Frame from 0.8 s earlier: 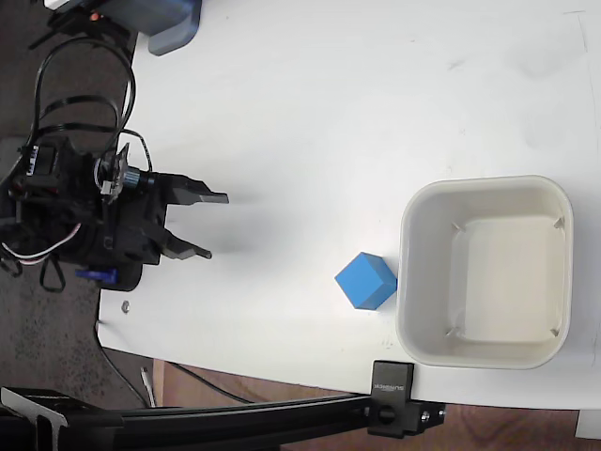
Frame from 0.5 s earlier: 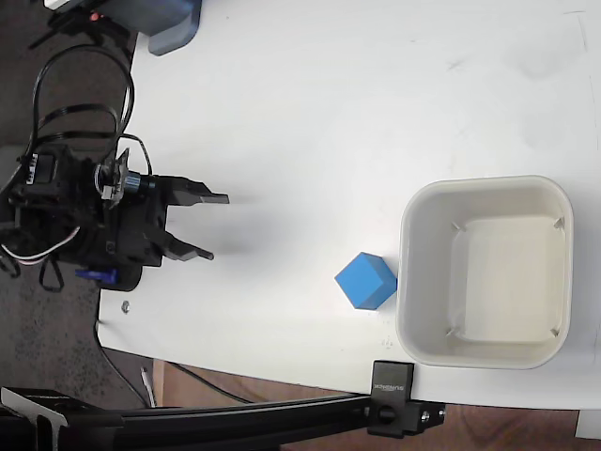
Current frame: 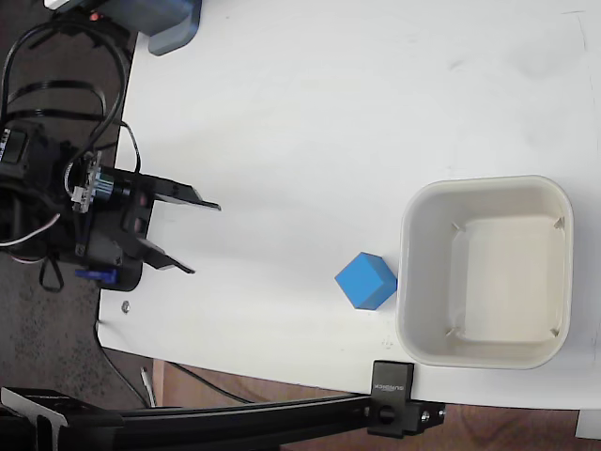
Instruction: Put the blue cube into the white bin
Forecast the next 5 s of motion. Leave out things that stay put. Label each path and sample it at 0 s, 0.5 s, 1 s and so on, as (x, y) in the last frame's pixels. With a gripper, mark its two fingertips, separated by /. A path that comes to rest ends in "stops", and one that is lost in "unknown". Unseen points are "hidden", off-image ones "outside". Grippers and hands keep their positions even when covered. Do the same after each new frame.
blue cube: (366, 281) (366, 281) (366, 281) (366, 281) (366, 281) (367, 280) (370, 279) (379, 274) (397, 264) (415, 253) (450, 262)
black robot gripper: (220, 208)/(193, 272) (298, 236)/(259, 291) (347, 244)/(304, 296) (365, 250)/(321, 301) (375, 257)/(330, 306) (382, 259)/(341, 306) (387, 260)/(354, 301) (396, 255)/(368, 296) (412, 241)/(385, 288) (428, 226)/(402, 280) (427, 223)/(393, 288)

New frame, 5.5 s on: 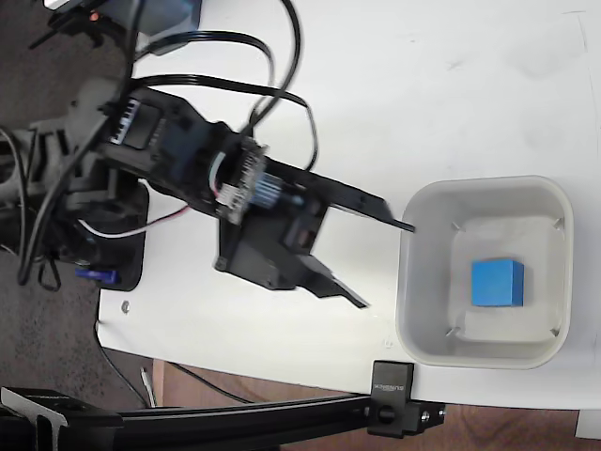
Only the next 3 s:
black robot gripper: (414, 229)/(366, 306) (295, 215)/(261, 279) (225, 208)/(202, 265) (228, 211)/(209, 269) stops

